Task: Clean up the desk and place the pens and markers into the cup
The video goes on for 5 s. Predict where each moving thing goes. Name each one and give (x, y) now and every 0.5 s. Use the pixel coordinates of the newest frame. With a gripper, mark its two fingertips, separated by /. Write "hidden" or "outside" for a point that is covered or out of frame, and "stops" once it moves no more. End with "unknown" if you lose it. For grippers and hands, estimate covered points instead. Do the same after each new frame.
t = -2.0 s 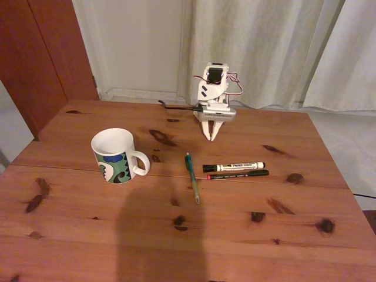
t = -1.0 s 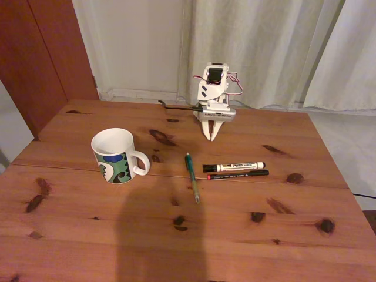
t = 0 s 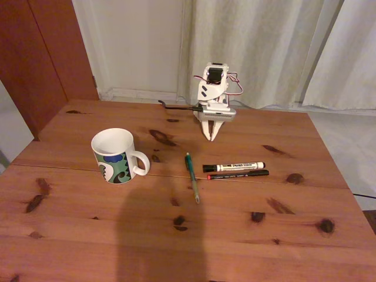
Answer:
gripper: (211, 140)/(211, 140) (211, 140)/(211, 140) (212, 131)/(212, 131) (209, 154)/(208, 154) (202, 169)/(202, 169) (193, 168)/(193, 168) (191, 168)/(189, 167) (190, 174)/(183, 173) (199, 175)/(192, 174) stops

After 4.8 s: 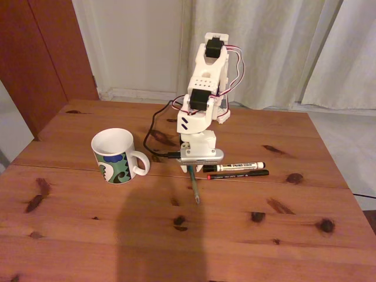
teal translucent pen: (193, 177) (193, 177) (193, 177) (195, 177) (191, 171) (165, 149) (140, 127) (115, 109) (99, 119) (95, 129) (95, 133)
gripper: (197, 174)/(190, 173) (197, 175)/(190, 174) (196, 176)/(192, 175) (196, 175)/(195, 175) (194, 171)/(193, 170) (182, 148)/(180, 147) (147, 129)/(145, 128) (119, 111)/(118, 110) (103, 125)/(102, 124) (99, 131)/(98, 129) (99, 137)/(98, 136)

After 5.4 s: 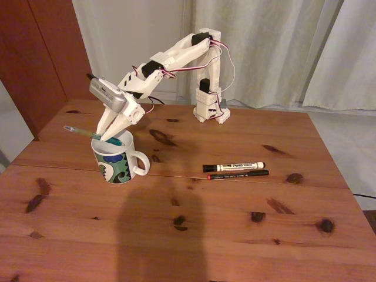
teal translucent pen: (95, 136) (99, 142) (103, 149) stops
gripper: (100, 139)/(99, 138) (99, 140)/(94, 135) (115, 129)/(115, 128) (152, 125)/(152, 124) (196, 127)/(196, 127) (220, 130)/(219, 130) (216, 136)/(216, 136) (202, 135)/(202, 135) (204, 134)/(204, 134) (206, 127)/(206, 127) (203, 140)/(203, 140)

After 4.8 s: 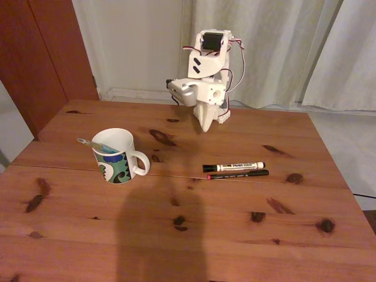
white marker with black cap: (234, 167) (234, 167) (234, 167) (234, 167) (234, 167) (234, 167) (232, 163) (229, 160) (225, 158) (211, 154) (182, 139)
gripper: (205, 134)/(205, 134) (206, 152)/(206, 152) (232, 157)/(232, 157) (233, 163)/(233, 163) (233, 170)/(229, 167) (231, 169)/(227, 165) (228, 167)/(224, 163) (223, 165)/(220, 162) (221, 165)/(219, 163) (208, 159)/(206, 158) (173, 142)/(172, 141)

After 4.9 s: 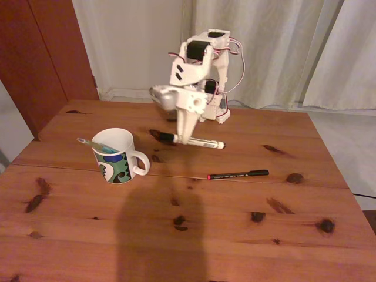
white marker with black cap: (192, 141) (146, 130) (130, 109) (114, 85) (107, 95) (94, 92) (96, 100) (91, 108) (90, 109) (95, 115) (95, 117)
gripper: (182, 145)/(181, 144) (138, 131)/(138, 130) (121, 104)/(121, 104) (105, 80)/(105, 80) (100, 96)/(100, 95) (84, 85)/(84, 86) (87, 98)/(88, 98) (81, 105)/(82, 105) (81, 105)/(81, 105) (85, 111)/(86, 111) (86, 113)/(87, 113)

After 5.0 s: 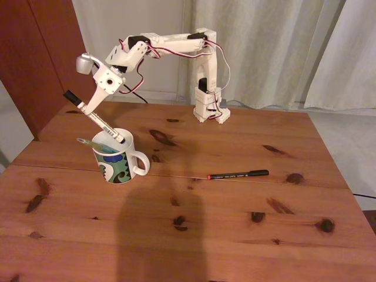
white marker with black cap: (95, 117) (94, 117) (97, 120) (111, 134) (114, 136) stops
gripper: (86, 113)/(87, 113) (86, 114)/(87, 113) (86, 114)/(87, 113) (94, 121)/(94, 119) (110, 107)/(110, 106) (130, 92)/(129, 91) (189, 105)/(185, 104) (206, 133)/(200, 131) (213, 138)/(207, 137) (216, 138)/(210, 138) (215, 145)/(209, 145)

